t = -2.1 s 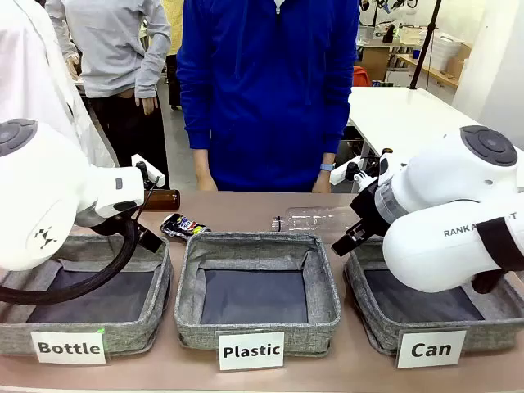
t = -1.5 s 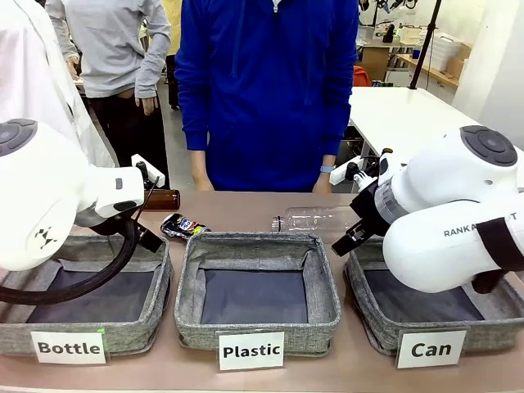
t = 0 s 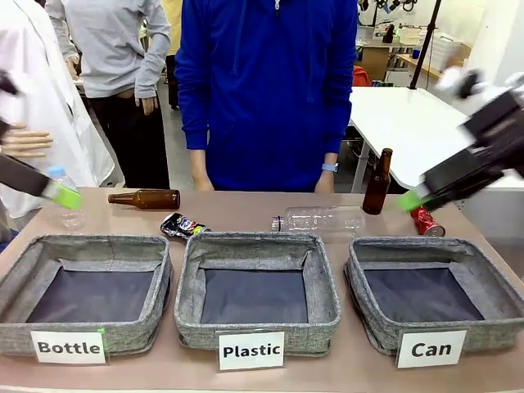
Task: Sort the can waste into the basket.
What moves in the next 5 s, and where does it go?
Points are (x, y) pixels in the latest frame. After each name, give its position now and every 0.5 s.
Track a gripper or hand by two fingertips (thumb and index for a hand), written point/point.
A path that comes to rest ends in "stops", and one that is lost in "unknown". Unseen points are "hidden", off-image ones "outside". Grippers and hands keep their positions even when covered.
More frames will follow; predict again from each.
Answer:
large clear plastic bottle: (319, 221) (319, 221) (319, 221) (319, 221) (315, 220) (303, 209) (289, 185) (279, 227) (248, 295) (261, 293) (265, 291)
hand on the left: (212, 193)/(204, 205) (209, 192)/(201, 203) (208, 191)/(201, 201) (207, 191)/(201, 202) (208, 192)/(201, 203) (211, 193)/(203, 203) (211, 193)/(204, 204) (212, 192)/(204, 202) (216, 192)/(208, 202) (225, 192)/(217, 202) (242, 191)/(234, 201)
hand on the right: (316, 196)/(322, 207) (317, 195)/(323, 205) (315, 191)/(321, 200) (301, 191)/(312, 206) (293, 195)/(309, 216) (293, 195)/(310, 223) (304, 174)/(297, 207) (319, 202)/(297, 240) (323, 203)/(304, 238) (308, 187)/(307, 203) (343, 195)/(349, 205)
robot's left gripper: (80, 207)/(70, 198) outside outside outside outside (59, 112)/(49, 132) (144, 163)/(121, 162) (146, 166)/(125, 164) (135, 175)/(126, 170) (77, 195)/(87, 183) (118, 198)/(121, 182)
robot's right gripper: (423, 210)/(400, 207) outside outside outside stops

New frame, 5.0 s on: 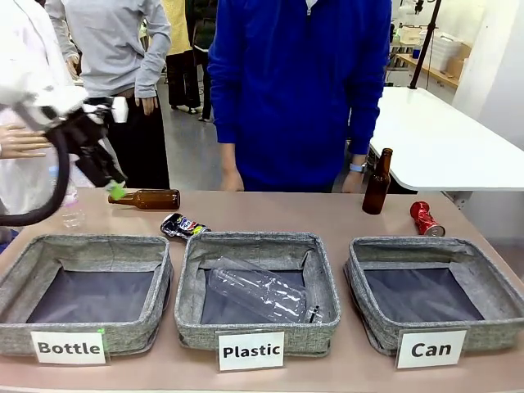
crushed black Pepsi can: (185, 228) (185, 228) (185, 228) (183, 228) (186, 228) (184, 228) (181, 217) (158, 188) (97, 168) (76, 183) hidden
brown glass bottle: (377, 183) (377, 183) (377, 183) (377, 183) (377, 183) (377, 183) (372, 183) (333, 172) (287, 151) (250, 165) (165, 216)
hand on the left: (242, 191)/(234, 201) (224, 192)/(215, 203) (208, 194)/(199, 205) (202, 196)/(194, 207) (216, 195)/(208, 206) (232, 194)/(224, 206) (231, 193)/(223, 204) (236, 187)/(231, 198) (255, 170)/(256, 179) (253, 162)/(240, 180) (185, 206)/(152, 220)
hand on the right: (343, 195)/(349, 205) (309, 195)/(316, 205) (309, 196)/(315, 207) (311, 196)/(317, 207) (313, 187)/(319, 192) (361, 168)/(395, 185) (368, 186)/(369, 188) (325, 176)/(315, 177) (284, 147)/(281, 160) (306, 173)/(309, 182) (327, 191)/(332, 200)
robot's left gripper: (118, 198)/(121, 182) (168, 201)/(172, 180) (174, 222)/(184, 199) (177, 241)/(189, 218) (176, 249)/(187, 228) (178, 245)/(186, 231) (181, 238)/(183, 235) (168, 201)/(168, 201) (95, 200)/(95, 200) (88, 212)/(88, 212) (27, 198)/(27, 198)

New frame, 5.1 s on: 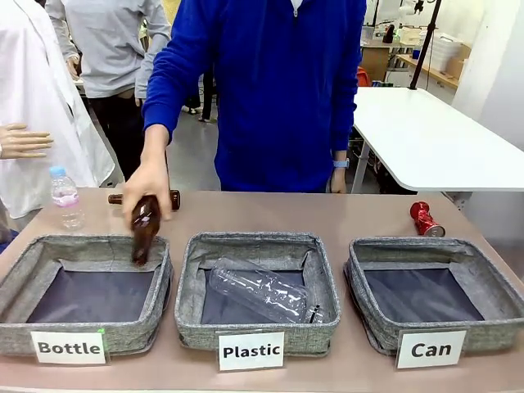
crushed black Pepsi can: hidden hidden hidden hidden hidden (374, 188) (419, 221) (442, 239) (441, 243) (414, 281) (407, 290)
brown glass bottle: (145, 228) (129, 278) (129, 283) stops
small water bottle with blue cap: (66, 198) (66, 198) (66, 198) (66, 198) (66, 198) (66, 198) (66, 198) hidden hidden hidden (156, 174)
hand on the left: (169, 218)/(131, 230) (147, 260)/(110, 271) (176, 223)/(155, 232) (222, 170)/(219, 177) (216, 180)/(211, 189) (210, 191)/(203, 201) (207, 193)/(199, 203) outside outside (102, 185)/(92, 194) (141, 159)/(131, 184)
hand on the right: (332, 194)/(337, 204) (324, 191)/(330, 200) (319, 192)/(325, 201) (313, 194)/(318, 205) (312, 194)/(318, 205) (312, 195)/(318, 205) (315, 196)/(321, 207) (322, 197)/(328, 208) (330, 198)/(336, 209) stops
robot's left gripper: outside outside outside outside (174, 182)/(174, 182) (357, 205)/(357, 205) (440, 248)/(440, 248) (448, 268)/(446, 264) (446, 269)/(442, 254) (444, 261)/(436, 235) (433, 228)/(416, 203)

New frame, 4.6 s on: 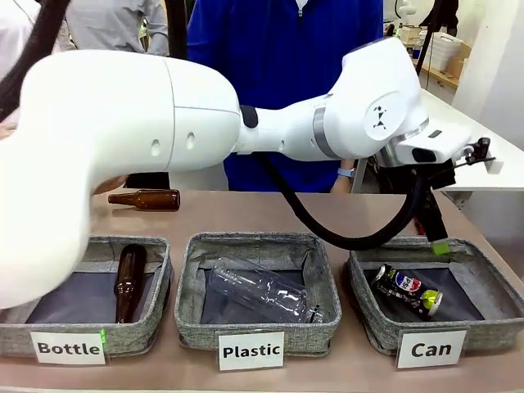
small water bottle with blue cap: hidden (156, 174) (237, 173) (241, 220) (244, 267) (247, 314) stops
hand on the left: (102, 185)/(92, 194) (151, 153)/(141, 182) (219, 162)/(228, 190) (222, 166)/(228, 195) (226, 170)/(227, 200) (229, 174)/(227, 205) (226, 189)/(218, 199) (199, 194)/(192, 205) (201, 195)/(193, 206) (174, 187)/(168, 192) (148, 178)/(143, 178)
hand on the right: (331, 197)/(337, 208) (327, 197)/(333, 208) (326, 199)/(332, 210) (325, 198)/(330, 209) (323, 198)/(329, 209) (322, 197)/(327, 208) (309, 196)/(315, 207) (304, 194)/(310, 205) (303, 196)/(309, 206) (310, 198)/(316, 208) (317, 200)/(323, 210)
robot's left gripper: (444, 255)/(435, 228) (420, 214)/(401, 192) (264, 79)/(248, 87) (35, 91)/(40, 128) outside outside stops
robot's right gripper: outside outside outside/(522, 173) (414, 185)/(414, 136) (406, 173)/(410, 122) (402, 172)/(406, 121) (402, 172)/(406, 121) (401, 181)/(391, 139) (439, 186)/(404, 167) (468, 190)/(427, 175) (479, 197)/(436, 192)

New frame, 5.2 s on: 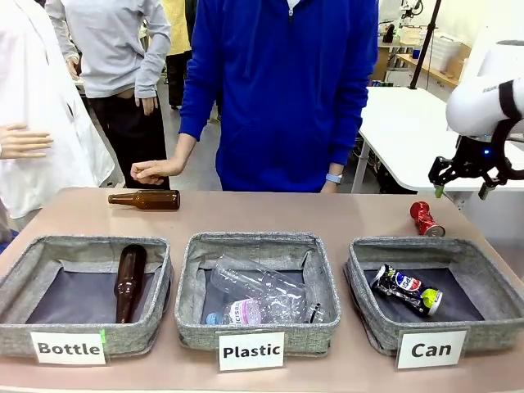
crushed red can: (427, 219) (427, 219) (427, 219) (425, 221) (427, 217) (431, 209) (435, 201) (460, 236) (478, 253) (467, 273) (456, 293)
brown glass bottle: (147, 199) (167, 197) (212, 188) (234, 174) (201, 197) (148, 244) (94, 291) stops
hand on the left: (138, 175)/(133, 172) (170, 188)/(153, 185) (214, 178)/(198, 191) (219, 166)/(223, 185) (186, 191)/(189, 207) (149, 236)/(133, 249) (112, 280)/(76, 291) (124, 227)/(109, 232) (198, 181)/(192, 191) (194, 190)/(188, 200) (189, 199)/(183, 210)
hand on the right: (320, 201)/(326, 211) (334, 204)/(339, 214) (338, 206)/(343, 216) (330, 205)/(335, 216) (323, 204)/(329, 215) (320, 203)/(326, 213) (317, 201)/(323, 212) (311, 201)/(317, 212) (301, 204)/(307, 214) stops
robot's left gripper: outside outside outside outside outside outside outside outside outside outside/(10, 243) outside/(11, 243)
robot's right gripper: (479, 199)/(438, 196) (451, 210)/(416, 204) (439, 227)/(407, 221) (422, 227)/(416, 226) (426, 228)/(411, 225) (426, 223)/(411, 221) (433, 205)/(419, 204) (449, 238)/(444, 242) (463, 257)/(469, 266) (464, 259)/(469, 268) (460, 253)/(467, 266)

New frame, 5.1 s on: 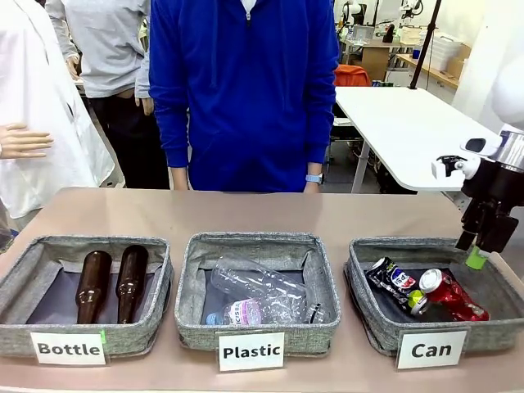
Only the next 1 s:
hand on the left: (188, 201)/(183, 212) (192, 199)/(185, 211) (200, 198)/(194, 210)
robot's right gripper: (460, 251)/(468, 266) (451, 245)/(457, 256) (448, 202)/(453, 173)

